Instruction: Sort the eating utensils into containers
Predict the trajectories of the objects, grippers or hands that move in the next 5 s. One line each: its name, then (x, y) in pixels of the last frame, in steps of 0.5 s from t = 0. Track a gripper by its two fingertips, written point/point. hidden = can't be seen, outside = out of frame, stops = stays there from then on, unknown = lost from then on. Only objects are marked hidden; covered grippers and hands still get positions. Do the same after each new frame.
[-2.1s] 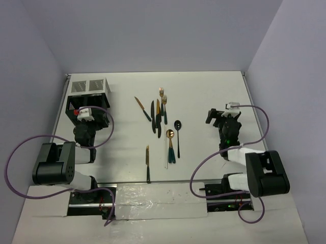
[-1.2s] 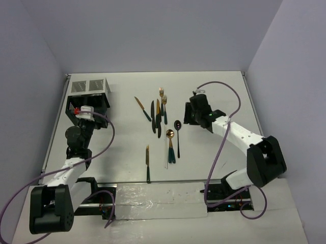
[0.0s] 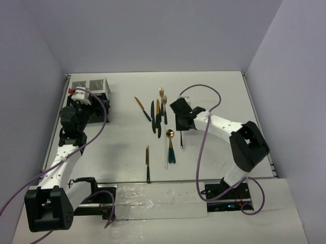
black spoon: (180, 130) (145, 102) (130, 98) (126, 100) (103, 80) (79, 65) (77, 75) (81, 82) (86, 81) stops
robot's left gripper: (92, 97)/(108, 100) (116, 95)/(123, 96) (123, 90)/(127, 92) (127, 91)/(127, 91) (113, 77)/(113, 77) (59, 44)/(59, 44) (73, 67)/(73, 67) (75, 76)/(81, 75) (66, 70)/(77, 67) (62, 64)/(74, 62) (64, 66)/(76, 64)
robot's right gripper: (181, 128)/(181, 128) (147, 99)/(147, 99) (129, 101)/(129, 101) (126, 102)/(126, 102) (123, 104)/(134, 96) (139, 99)/(151, 92) (146, 103)/(159, 98) (164, 118)/(173, 117) (165, 118)/(170, 117) (167, 118)/(171, 118) (165, 114)/(169, 114)

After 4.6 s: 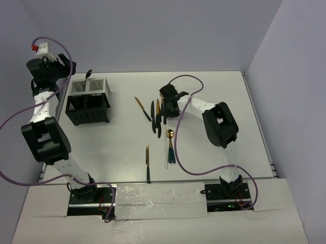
gold fork with green handle: (165, 109) (165, 109) (166, 109) (159, 99) (149, 86) (140, 82) (136, 83) (136, 83) (110, 82) (76, 83) (68, 88)
robot's left gripper: (63, 65)/(75, 63) (64, 67)/(76, 64) (65, 66)/(77, 64) (67, 67)/(78, 65) (93, 68)/(101, 68) (128, 76)/(134, 76) (136, 82)/(140, 81) (141, 83)/(141, 83) (123, 77)/(123, 77) (74, 82)/(74, 82) (72, 88)/(72, 88)
robot's right gripper: (167, 117)/(171, 117) (164, 114)/(169, 114) (166, 116)/(170, 116) (172, 116)/(172, 116) (166, 93)/(166, 93) (141, 92)/(142, 92) (138, 93)/(139, 93) (138, 93)/(139, 92) (130, 96)/(142, 92) (136, 103)/(147, 98) (138, 102)/(150, 98)

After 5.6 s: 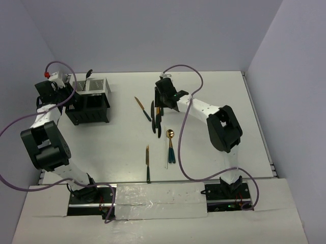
gold fork with green handle: (161, 101) (161, 101) (161, 101) (167, 103) (162, 86) (148, 75) (140, 77) (135, 77) (91, 79) (69, 86) hidden
robot's left gripper: (74, 98)/(80, 96) (64, 86)/(73, 83) (62, 84)/(71, 81) (63, 78)/(71, 75) (90, 72)/(97, 72) (134, 78)/(140, 78) (136, 76)/(141, 76) (142, 78)/(142, 78) (89, 77)/(89, 77) (72, 87)/(72, 87) (74, 90)/(74, 90)
robot's right gripper: (156, 104)/(163, 104) (160, 107)/(166, 107) (161, 107)/(165, 107) (168, 109)/(169, 109) (173, 99)/(174, 99) (145, 86)/(146, 85) (140, 87)/(141, 87) (139, 88)/(140, 87) (139, 94)/(152, 90) (149, 101)/(161, 98) (157, 113)/(169, 111)

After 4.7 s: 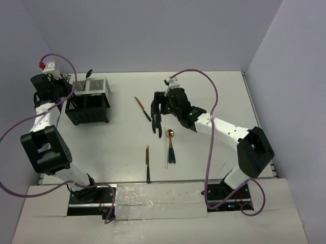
gold fork with green handle: (68, 89) hidden (70, 100) (70, 100) (70, 100) (70, 100) (70, 100) hidden hidden (69, 100) (69, 100)
gold spoon with green handle: (171, 146) (171, 146) (171, 146) (171, 146) (173, 145) (175, 145) (181, 133) (169, 100) (138, 95) (131, 95) (126, 93)
gold spoon with green handle: (170, 146) (170, 146) (170, 146) (170, 146) (171, 146) (171, 144) (173, 140) stops
robot's left gripper: (71, 85)/(71, 85) (74, 99)/(80, 99) (66, 91)/(75, 89) (67, 98)/(76, 95) (68, 99)/(78, 96) (72, 99)/(82, 96) (73, 98)/(82, 96) (106, 92)/(114, 93) (131, 93)/(136, 94) (134, 92)/(136, 92) (133, 92)/(133, 92)
robot's right gripper: (152, 105)/(163, 103) (163, 122)/(174, 121) (173, 141)/(178, 140) (172, 150)/(176, 150) (174, 152)/(177, 152) (176, 147)/(178, 147) (184, 141)/(184, 141) (168, 100)/(168, 100) (137, 99)/(137, 99) (132, 99)/(132, 99) (126, 102)/(134, 98)

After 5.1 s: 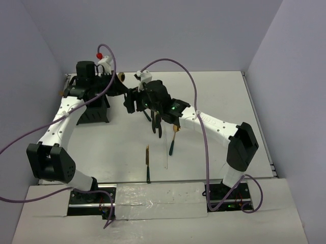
gold spoon with green handle: (126, 93) (75, 67) (75, 74) (74, 81) (75, 83) (75, 83) (75, 83) hidden (75, 83) stops
gold spoon with green handle: (174, 139) (174, 139) (174, 139) (174, 139) (174, 139) (174, 139) (174, 134) (168, 118) (146, 99) (136, 91) (121, 84)
robot's left gripper: (129, 90)/(129, 90) (77, 63)/(77, 63) (76, 68)/(76, 68) (73, 65)/(79, 65) (72, 66)/(79, 65) (74, 73)/(81, 73) (78, 82)/(86, 83) (100, 84)/(106, 84) (139, 90)/(144, 92) (143, 91)/(143, 91) (101, 69)/(101, 69)
robot's right gripper: (124, 104)/(135, 98) (136, 111)/(148, 106) (154, 123)/(167, 120) (164, 129)/(177, 127) (172, 140)/(181, 140) (168, 146)/(177, 145) (174, 146)/(176, 146) (169, 119)/(171, 119) (142, 102)/(144, 101) (139, 103)/(140, 103) (134, 106)/(147, 103)

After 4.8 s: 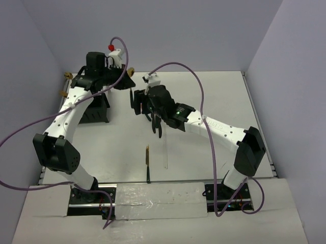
gold spoon with green handle: (131, 87) (102, 79) (75, 71) (77, 82) (77, 82) (77, 82) (77, 82) (77, 82) (77, 82) (77, 82) hidden
gold knife with green handle: (148, 164) (148, 164) (148, 164) (148, 164) (148, 164) (148, 164) (147, 164) (148, 164) (145, 140) (130, 100) (84, 85)
robot's left gripper: (134, 84)/(134, 84) (77, 61)/(77, 61) (72, 66)/(77, 66) (74, 69)/(83, 68) (136, 128)/(144, 135) (142, 163)/(152, 169) (141, 167)/(150, 170) (147, 170)/(147, 170) (141, 156)/(141, 156) (137, 109)/(137, 109) (74, 83)/(74, 83)
robot's right gripper: (132, 104)/(144, 101) (143, 112)/(155, 109) (153, 116)/(165, 114) (157, 120)/(169, 118) (171, 128)/(183, 128) (183, 132)/(194, 135) (192, 140)/(203, 144) (195, 141)/(205, 145) (194, 137)/(205, 141) (181, 123)/(193, 126) (173, 110)/(184, 111)

